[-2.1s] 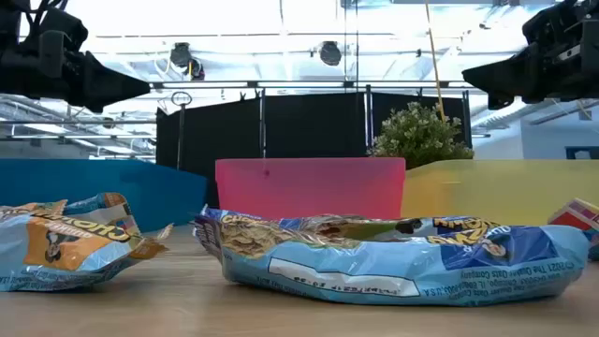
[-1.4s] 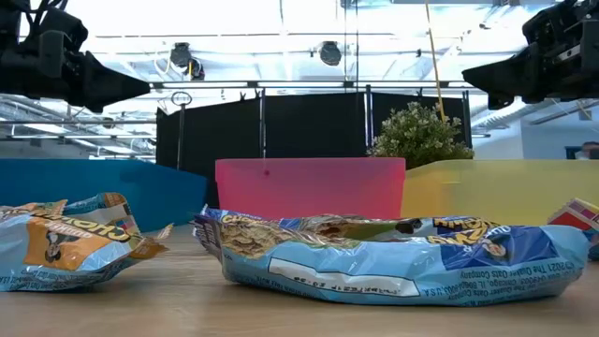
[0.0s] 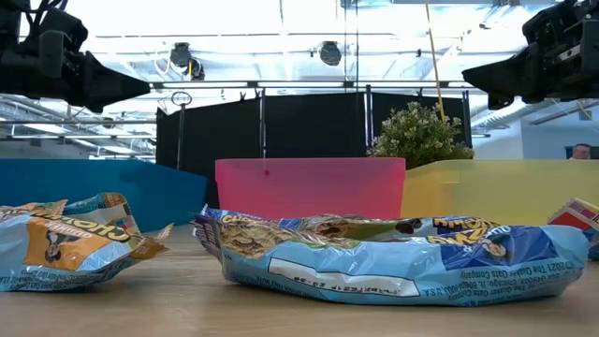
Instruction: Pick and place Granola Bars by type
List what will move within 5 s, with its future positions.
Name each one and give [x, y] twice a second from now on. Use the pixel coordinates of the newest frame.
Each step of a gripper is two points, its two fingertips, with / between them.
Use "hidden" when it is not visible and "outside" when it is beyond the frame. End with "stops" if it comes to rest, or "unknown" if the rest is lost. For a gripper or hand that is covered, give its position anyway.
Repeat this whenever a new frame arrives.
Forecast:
robot's left gripper: [150, 88]/[149, 86] [150, 88]/[149, 86] [150, 88]/[149, 86] [150, 88]/[149, 86] [150, 88]/[149, 86] [150, 88]/[149, 86] [150, 88]/[149, 86] [150, 87]/[149, 84] [149, 89]/[148, 85] [145, 61]/[142, 56] [145, 59]/[141, 54]
robot's right gripper: [465, 93]/[465, 93] [465, 93]/[465, 93] [465, 93]/[465, 93] [465, 93]/[465, 93] [465, 93]/[465, 93] [465, 93]/[465, 93] [465, 93]/[465, 93] [465, 84]/[465, 84] [464, 83]/[464, 83] [452, 73]/[452, 73] [447, 82]/[447, 82]

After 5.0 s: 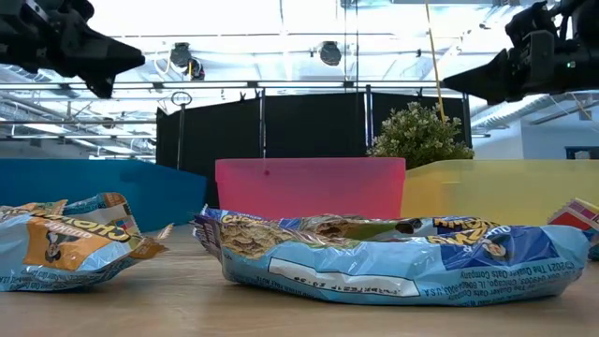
orange granola bar: [64, 250] [64, 250] [64, 250] [64, 250] [64, 250] [64, 250] [55, 202] [44, 141] [131, 72] [271, 22] hidden
robot's left gripper: [145, 59]/[141, 54] [163, 52]/[158, 48] [156, 32]/[145, 14] [104, 98]/[85, 65] [69, 125]/outside [5, 237]/outside outside outside [96, 18]/[74, 2] [299, 104]/[298, 103] [308, 203]/[307, 204]
robot's right gripper: [447, 82]/[447, 82] [448, 101]/[448, 101] [448, 98]/[448, 98] [448, 104]/[448, 104] [449, 107]/[449, 107] [449, 110]/[449, 110] [447, 94]/[447, 94] [448, 96]/[448, 96] [449, 97]/[449, 97] [448, 100]/[448, 100] [448, 102]/[448, 102]

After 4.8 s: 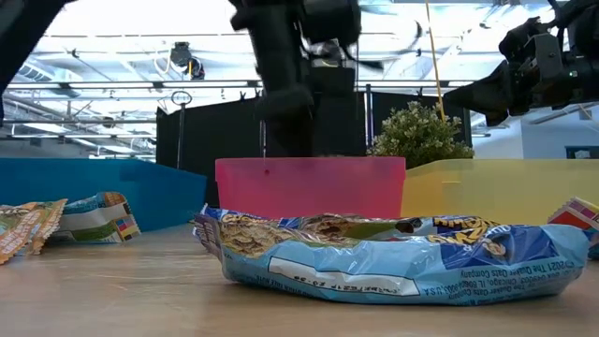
orange granola bar: [12, 234] [12, 234] [12, 234] [12, 233] [9, 229] [7, 225] [9, 180] [16, 107] [22, 33] [153, 71] [315, 137]
robot's left gripper: [313, 178]/[312, 178] [314, 194]/[312, 195] [247, 84]/[239, 75] [77, 10]/outside outside outside outside outside outside [295, 73]/[293, 72] [302, 151]/[302, 151]
robot's right gripper: [448, 102]/[448, 102] [448, 102]/[448, 102] [448, 107]/[448, 107] [448, 117]/[448, 117] [445, 100]/[445, 100] [445, 102]/[445, 102] [445, 102]/[445, 102] [445, 102]/[445, 102] [445, 102]/[445, 102] [445, 101]/[445, 101] [444, 96]/[444, 96]

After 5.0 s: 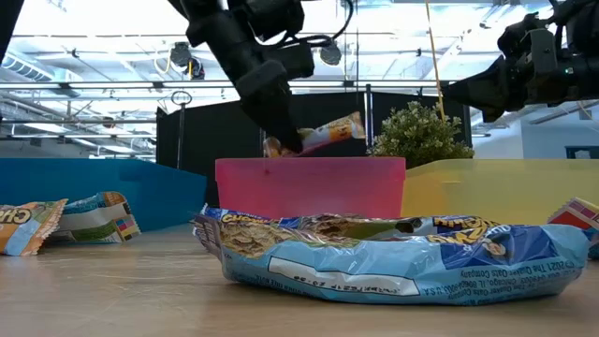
orange granola bar: [23, 227] [23, 227] [23, 227] [23, 227] [23, 227] [23, 227] [21, 228] [11, 230] [206, 49] [310, 100] hidden
robot's left gripper: [302, 151]/[302, 151] [296, 203]/[295, 204] [292, 196]/[289, 197] [215, 91]/[198, 87] [57, 87]/[17, 90] outside outside outside [184, 25]/[169, 21] [304, 122]/[301, 123] [296, 181]/[294, 182]

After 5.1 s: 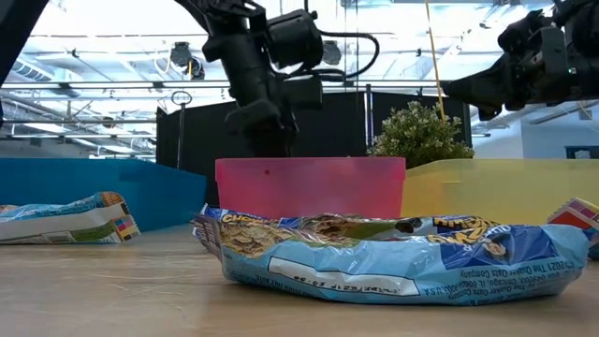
orange granola bar: [66, 223] [66, 223] [66, 223] [66, 223] [66, 223] [66, 223] [66, 223] [66, 223] [66, 223] [66, 224] [161, 186]
blue plastic bin: [97, 196] [97, 196] [97, 196] [97, 196] [97, 196] [97, 196] [97, 196] [100, 196] [107, 196] [114, 197] [115, 196]
robot's left gripper: [295, 186]/[293, 186] [295, 189]/[291, 188] [333, 130]/[326, 130] outside [47, 31]/[45, 29] [8, 96]/[2, 93] outside [14, 199]/outside [11, 254]/outside outside outside
robot's right gripper: [446, 94]/[446, 94] [446, 96]/[446, 96] [446, 98]/[446, 98] [446, 103]/[446, 103] [446, 106]/[446, 106] [446, 107]/[446, 107] [446, 111]/[446, 111] stops

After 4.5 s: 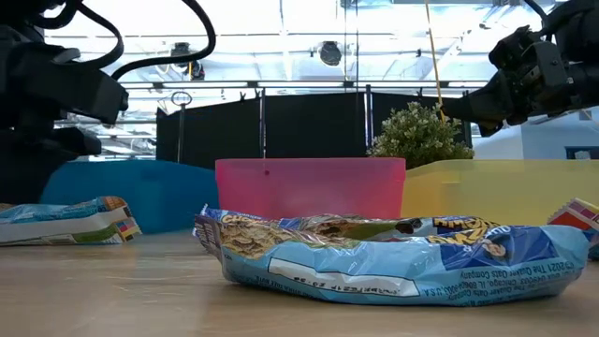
orange granola bar: [66, 224] [161, 186] [256, 149] [316, 156] hidden hidden hidden hidden hidden hidden hidden
blue plastic bin: [114, 197] [115, 196] [115, 196] [115, 196] [115, 196] [115, 196] [115, 196] [113, 196] [104, 196] [92, 198] [99, 197]
robot's left gripper: outside outside [281, 56]/[278, 53] [304, 185]/[303, 186] [321, 157]/[314, 161] [152, 108]/[116, 97] [67, 155]/[24, 151] [44, 185]/[7, 183] [43, 183]/[42, 183] [24, 183]/[21, 182] [9, 183]/[5, 183]

